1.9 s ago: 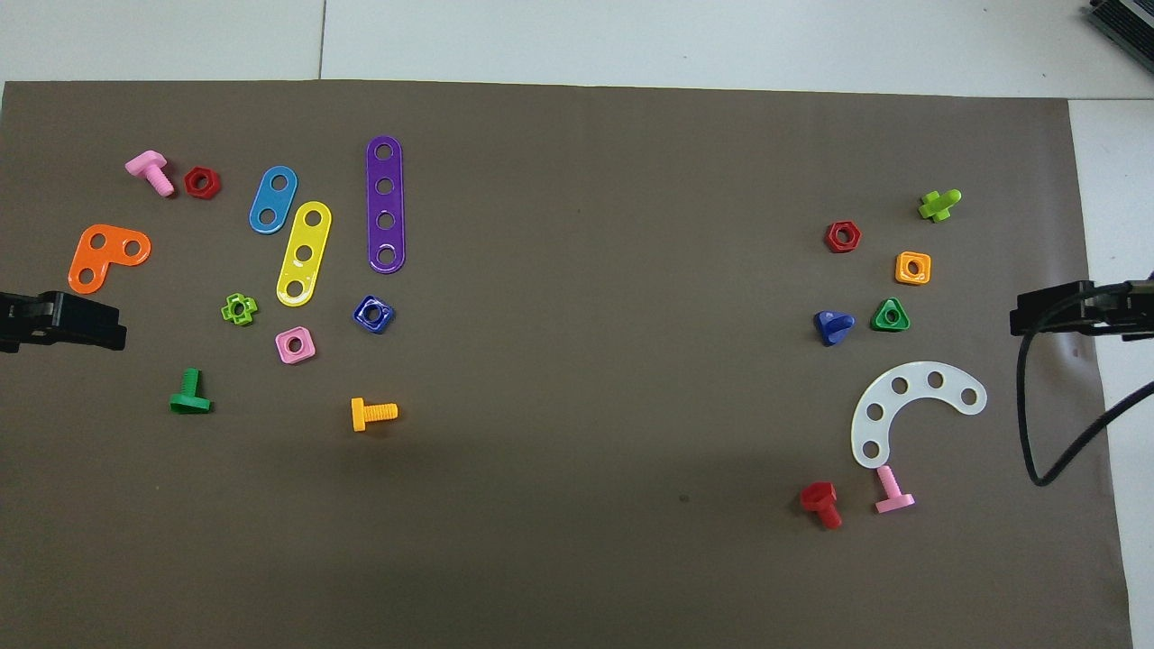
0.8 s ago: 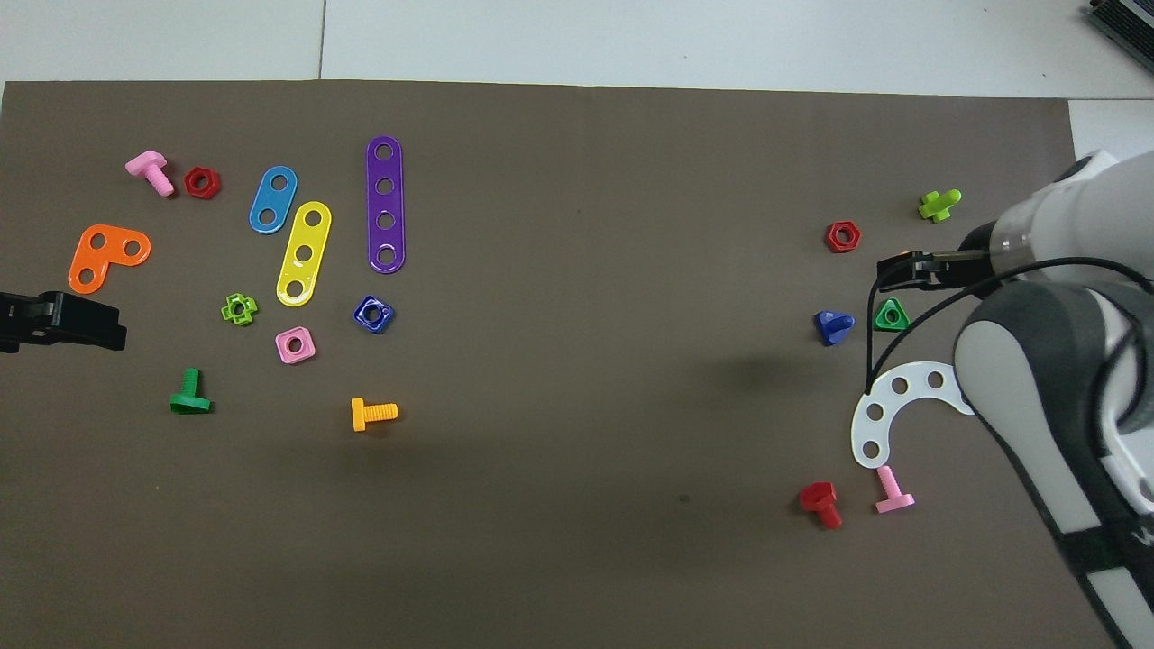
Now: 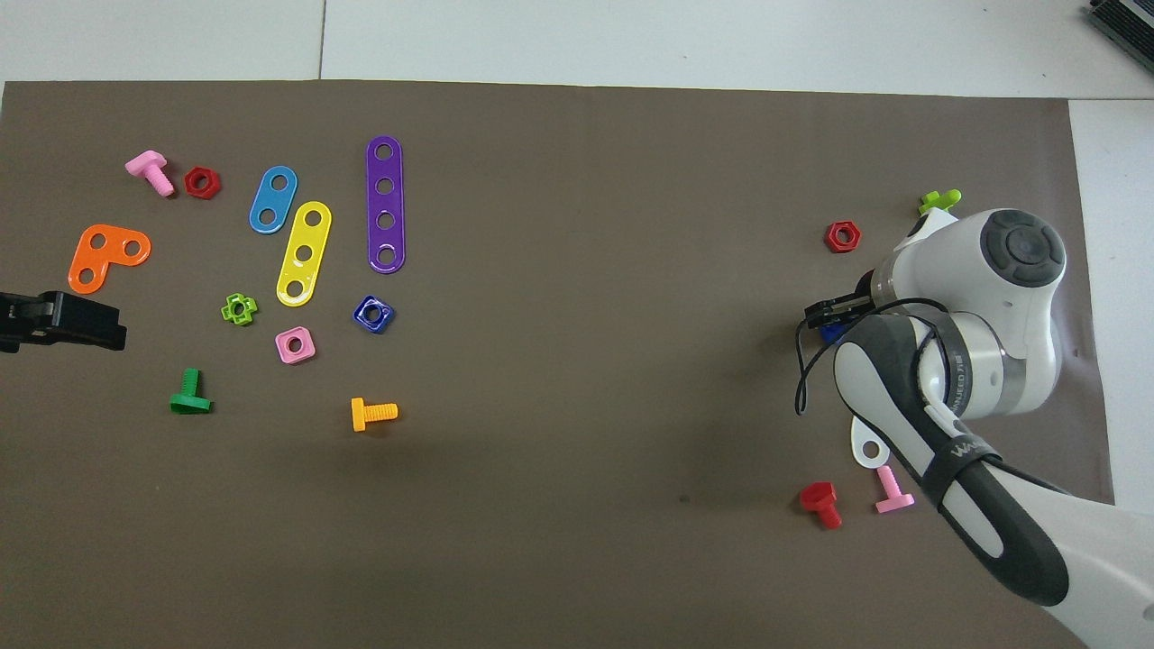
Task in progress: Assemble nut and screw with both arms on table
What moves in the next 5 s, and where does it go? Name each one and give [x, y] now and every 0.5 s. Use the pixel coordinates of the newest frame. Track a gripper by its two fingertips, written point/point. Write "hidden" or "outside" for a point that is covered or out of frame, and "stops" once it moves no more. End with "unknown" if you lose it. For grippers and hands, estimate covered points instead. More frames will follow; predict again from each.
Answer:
blue triangular-head screw: [831, 326] [831, 326] [831, 328] [831, 328] [793, 304] [725, 290] hidden hidden [563, 341] stops
robot's left gripper: [113, 336]/[12, 340] [113, 336]/[12, 340] [113, 336]/[12, 340] [113, 336]/[12, 340] [113, 336]/[12, 340] [113, 336]/[12, 340] [113, 336]/[12, 340] [113, 336]/[12, 340] [120, 336]/[19, 339] [205, 303]/[107, 291] [308, 289]/[229, 263]
robot's right gripper: [867, 309]/[813, 318] [854, 311]/[814, 319] [842, 314]/[823, 318] [839, 315]/[827, 318] [838, 283]/[825, 284] [693, 290]/[678, 287] [570, 330]/[557, 327] [571, 328]/[558, 325] [594, 318]/[547, 304] [760, 259]/[686, 237] [981, 256]/[890, 242]

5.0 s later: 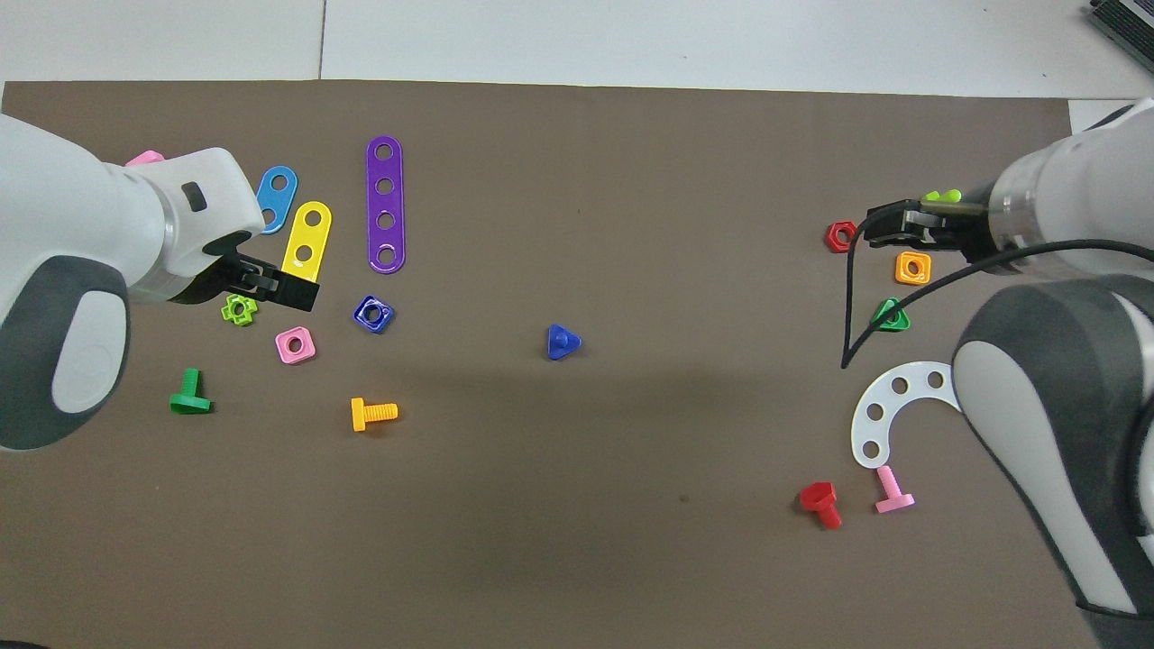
blue square nut: [373, 314] [373, 314] [370, 317] [370, 317] hidden hidden hidden [379, 319] [381, 316] [391, 310] [431, 313]
robot's left gripper: [303, 291]/[222, 266] [356, 293]/[294, 260] [398, 309]/[347, 273] [399, 315]/[351, 277] [399, 329]/[356, 289] [394, 336]/[355, 299] [392, 333]/[357, 299] [386, 326]/[364, 304] [387, 323]/[364, 306] [396, 304]/[365, 296] [447, 310]/[414, 307]
robot's right gripper: [968, 251]/[879, 236] [1130, 324]/[1025, 307] [1119, 323]/[1016, 307] [1117, 322]/[1015, 306] [1122, 323]/[1020, 307] [1107, 337]/[1005, 323] [1110, 339]/[1007, 325] stops

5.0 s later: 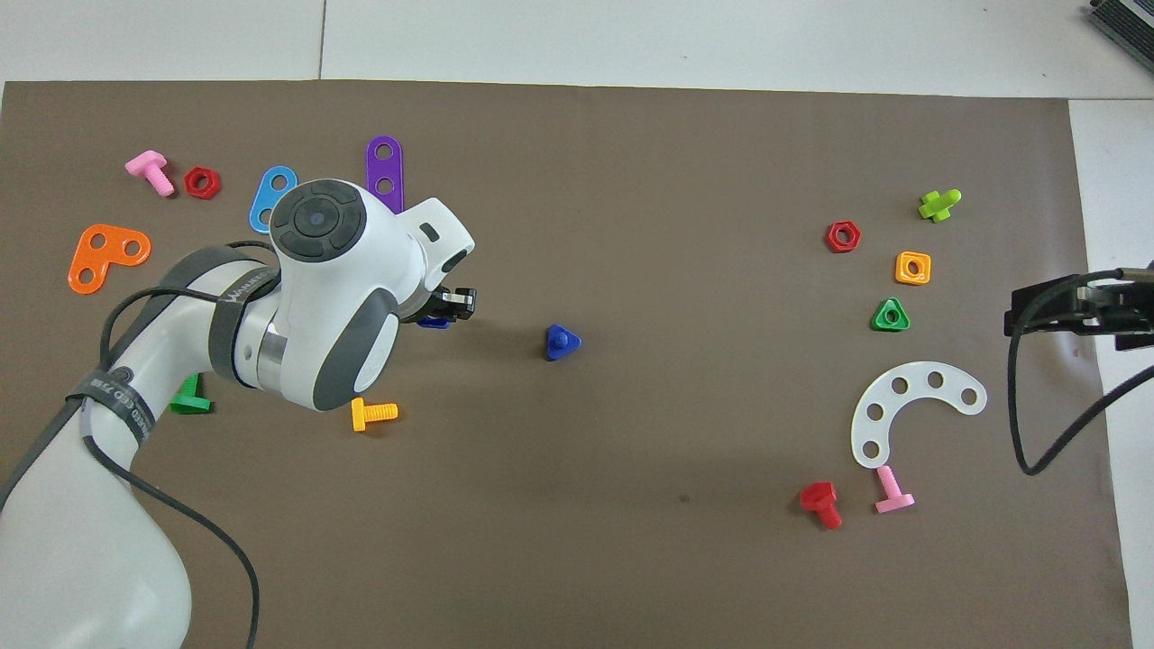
blue square nut: [435, 314] [490, 324] hidden hidden hidden hidden hidden hidden hidden hidden hidden
robot's left gripper: [450, 310]/[417, 308] [508, 322]/[474, 321] [558, 327]/[524, 324] [577, 331]/[544, 328] stops

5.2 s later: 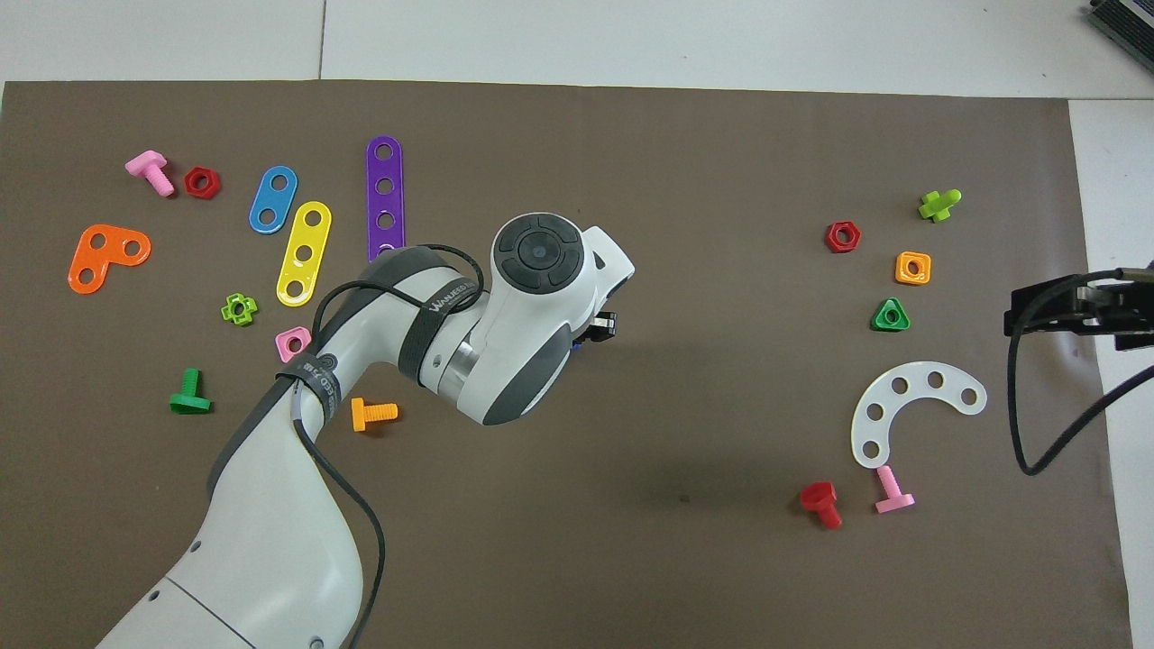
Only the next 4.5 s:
robot's left gripper: [576, 332]/[544, 330] [576, 336]/[544, 333] [586, 334]/[537, 331] [583, 318]/[527, 315] [419, 234]/[355, 243] [248, 235]/[167, 243] [207, 256]/[109, 264] [193, 269]/[91, 270] [177, 266]/[75, 270] [168, 279]/[66, 285]

